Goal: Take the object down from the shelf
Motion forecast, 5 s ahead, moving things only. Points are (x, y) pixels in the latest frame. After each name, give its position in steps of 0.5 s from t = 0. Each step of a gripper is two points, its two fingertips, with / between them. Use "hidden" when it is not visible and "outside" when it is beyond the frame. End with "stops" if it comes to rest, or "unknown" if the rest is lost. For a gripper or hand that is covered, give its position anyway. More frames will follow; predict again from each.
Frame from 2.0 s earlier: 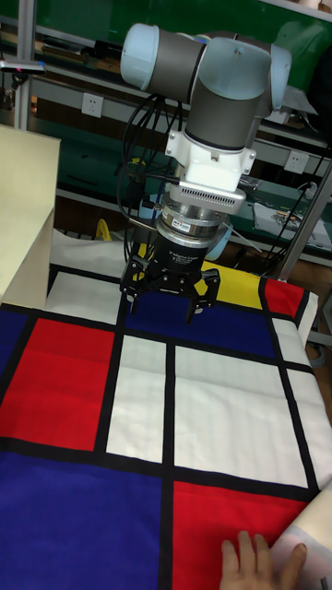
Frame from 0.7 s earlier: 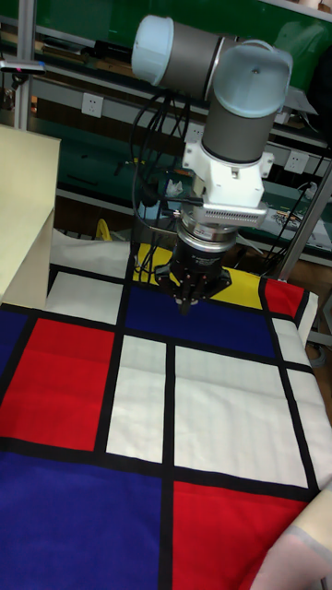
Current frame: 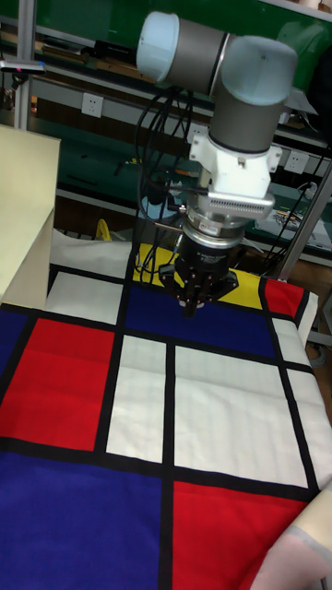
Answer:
black two-finger gripper: (186, 316)/(191, 317) (177, 308)/(182, 309) (171, 303)/(175, 304) (167, 301)/(171, 302) (164, 299)/(168, 300) (161, 299)/(165, 300) (160, 301)/(164, 301) (159, 304)/(167, 305) (138, 286)/(151, 287) (121, 271)/(139, 272) (112, 266)/(122, 267)

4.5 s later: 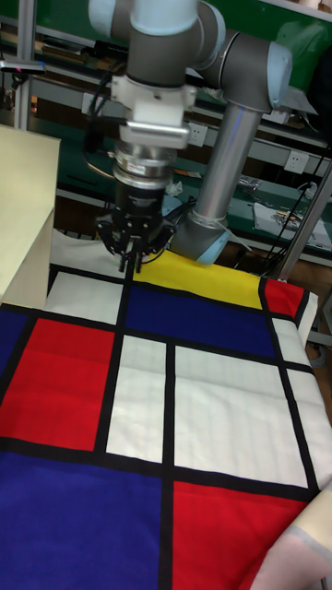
black two-finger gripper: (121, 271)/(139, 272) (112, 266)/(122, 267) (110, 264)/(115, 265) (117, 267)/(121, 267) (113, 264)/(117, 264) (110, 261)/(114, 262) (108, 260)/(113, 261) (111, 263)/(115, 263) (113, 265)/(117, 266) (108, 272)/(113, 272) (95, 286)/(100, 286)

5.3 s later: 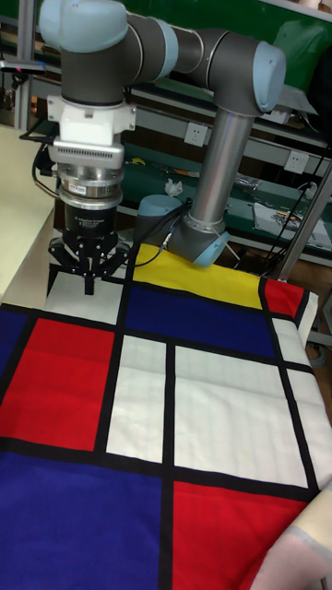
black two-finger gripper: (87, 294)/(92, 294) (77, 302)/(82, 302) (66, 299)/(71, 300) (54, 297)/(59, 298) (45, 295)/(49, 297) (32, 274)/(37, 276) (20, 254)/(26, 255) (21, 247)/(27, 248) (15, 239)/(19, 239) (1, 232)/(6, 233) (2, 239)/(17, 241)

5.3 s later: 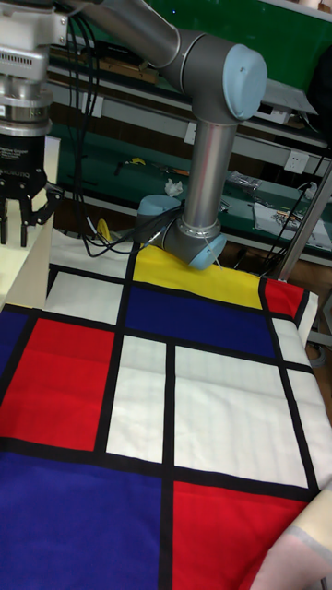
black two-finger gripper: (3, 244)/(24, 246) (5, 247)/(26, 249) (5, 248)/(27, 251) (4, 249)/(26, 251) (2, 238)/(25, 240) (0, 225)/(23, 227) (4, 216)/(13, 217) (2, 214)/(8, 214) stops

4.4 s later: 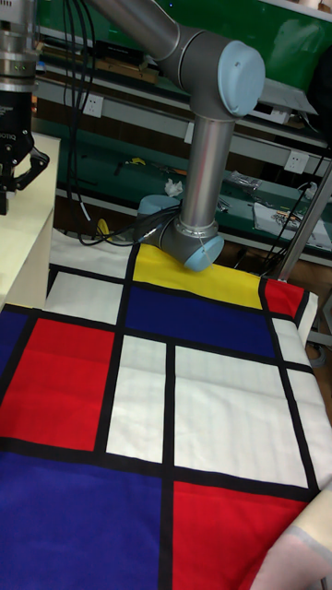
black two-finger gripper: (0, 214)/(4, 214) (0, 215)/(6, 215) (0, 217)/(7, 217) (0, 218)/(6, 219) (1, 220)/(7, 220) (1, 225)/(7, 227) (0, 231)/(8, 233) (0, 237)/(9, 239) (0, 243)/(10, 246) (0, 248)/(13, 250) (0, 251)/(18, 253)

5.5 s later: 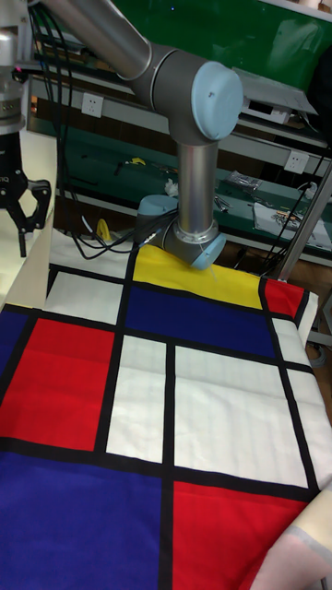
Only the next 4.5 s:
black two-finger gripper: (0, 254)/(23, 256) (0, 253)/(10, 257) (0, 253)/(0, 260) (0, 259)/(0, 267) (0, 268)/(0, 275) (0, 275)/(0, 280) (0, 276)/(0, 282) (0, 274)/(0, 279) (0, 270)/(12, 275) (0, 268)/(27, 272)

